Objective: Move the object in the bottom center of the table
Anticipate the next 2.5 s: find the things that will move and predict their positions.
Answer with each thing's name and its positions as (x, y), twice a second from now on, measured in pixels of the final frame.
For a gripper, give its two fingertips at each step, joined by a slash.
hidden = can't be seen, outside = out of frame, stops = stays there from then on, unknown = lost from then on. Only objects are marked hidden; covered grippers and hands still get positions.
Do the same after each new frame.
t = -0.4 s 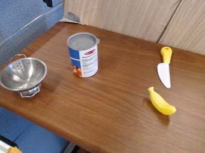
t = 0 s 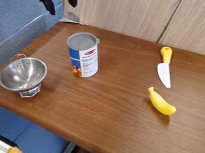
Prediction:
blue and white can with gray lid: (83, 55) (83, 55) (83, 55) (85, 64) (90, 84) (91, 99)
black robot gripper: (53, 15)/(74, 7) (63, 33)/(83, 25) (68, 50)/(89, 42) (68, 59)/(92, 51) (71, 75)/(99, 68) (72, 88)/(103, 83)

